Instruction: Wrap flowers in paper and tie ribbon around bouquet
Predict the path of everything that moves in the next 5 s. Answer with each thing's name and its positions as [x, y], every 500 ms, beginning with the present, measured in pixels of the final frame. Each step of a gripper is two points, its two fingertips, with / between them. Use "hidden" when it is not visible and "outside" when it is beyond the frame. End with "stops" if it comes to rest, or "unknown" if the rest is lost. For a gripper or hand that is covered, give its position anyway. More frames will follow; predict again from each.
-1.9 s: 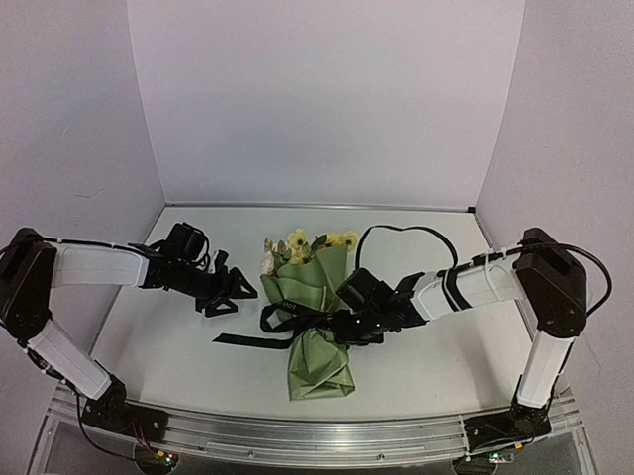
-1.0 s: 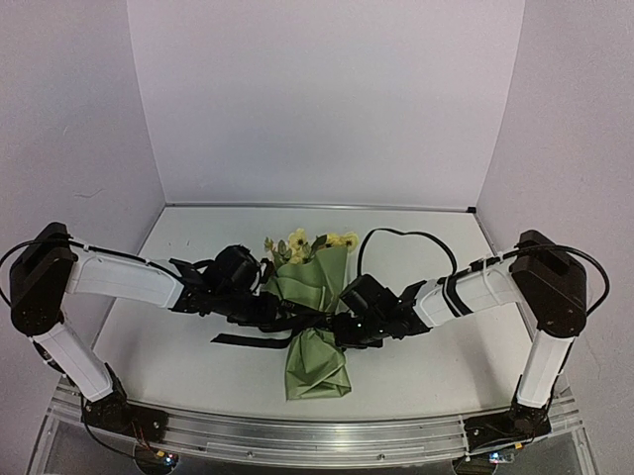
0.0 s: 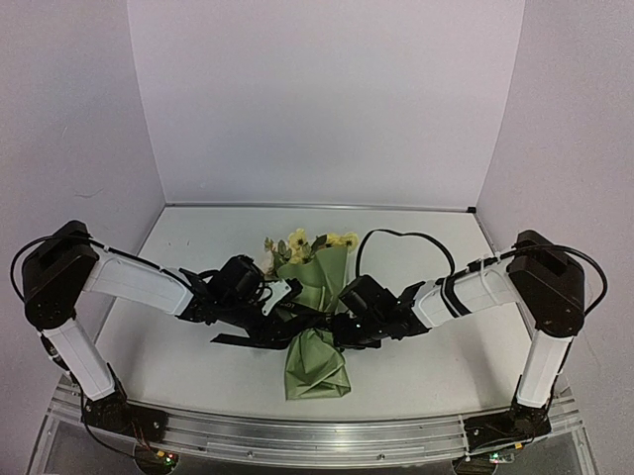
left gripper: [289, 332]/[279, 341] [282, 328]/[273, 336] [274, 324]/[267, 331] [263, 323]/[258, 331] [255, 320]/[250, 328] [247, 314]/[243, 320] [233, 302]/[230, 308] [233, 292]/[230, 298] [260, 293]/[255, 302] [293, 296]/[284, 311] [318, 302]/[307, 318]
right gripper: [330, 324]/[332, 330] [337, 327]/[339, 333] [344, 331]/[346, 336] [355, 332]/[357, 338] [362, 332]/[364, 338] [363, 332]/[365, 338] [358, 336]/[360, 342] [362, 345]/[365, 350] [354, 339]/[359, 346] [342, 330]/[349, 338] [334, 323]/[342, 330]

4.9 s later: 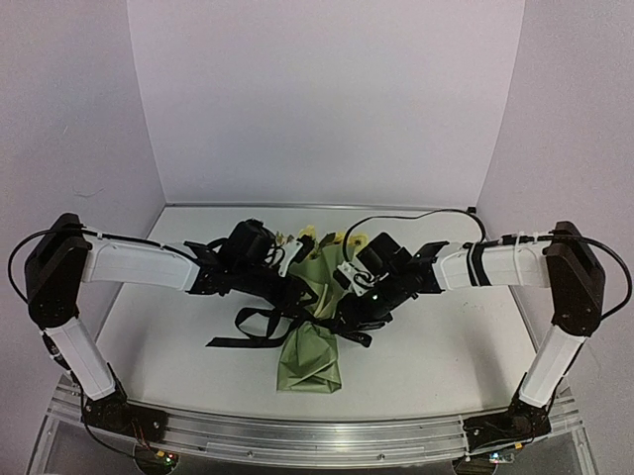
black printed ribbon: [287, 327] [287, 327] [291, 329] [297, 332] [300, 331] [303, 331] [300, 328] stops
left gripper: [317, 299]/[306, 317] [321, 314]/[313, 323] [319, 320]/[312, 325] [315, 320]/[308, 325] [314, 321]/[307, 326] [314, 321]/[307, 326] [314, 319]/[306, 326] [284, 298]/[276, 309] [256, 327]/[250, 337] [261, 326]/[256, 336] [261, 324]/[256, 332]
right gripper: [334, 324]/[342, 332] [336, 319]/[342, 326] [342, 318]/[347, 324] [352, 318]/[356, 324] [374, 324]/[378, 330] [392, 324]/[396, 331] [388, 321]/[392, 327] [386, 323]/[390, 329] [361, 339]/[371, 346] [355, 337]/[362, 347] [347, 337]/[353, 348]

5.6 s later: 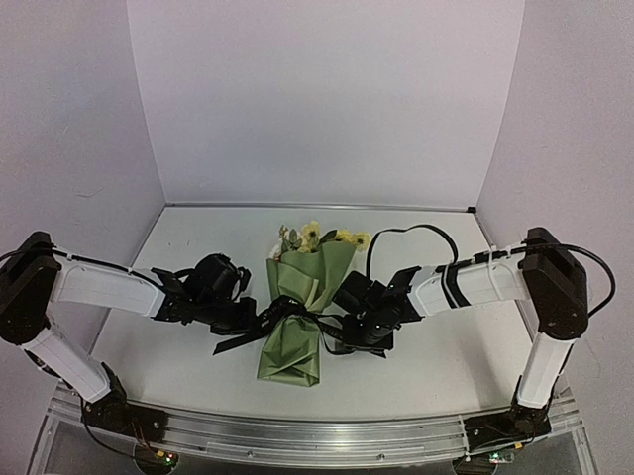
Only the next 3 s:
flower bouquet in green paper: [303, 300] [301, 301] [303, 301] [310, 300] [312, 301] [315, 303] [317, 305]
black printed ribbon: [297, 324] [292, 322] [292, 322] [300, 323] [304, 323] [307, 325] [311, 328]
left gripper: [261, 321]/[256, 327] [252, 314]/[248, 319] [247, 310]/[244, 314] [251, 311]/[248, 316] [250, 306]/[246, 312] [244, 279]/[237, 292] [238, 252]/[227, 271]
right gripper: [338, 337]/[343, 350] [344, 330]/[348, 340] [353, 325]/[356, 332] [367, 325]/[370, 332] [374, 324]/[377, 332] [385, 312]/[385, 329] [396, 301]/[393, 326]

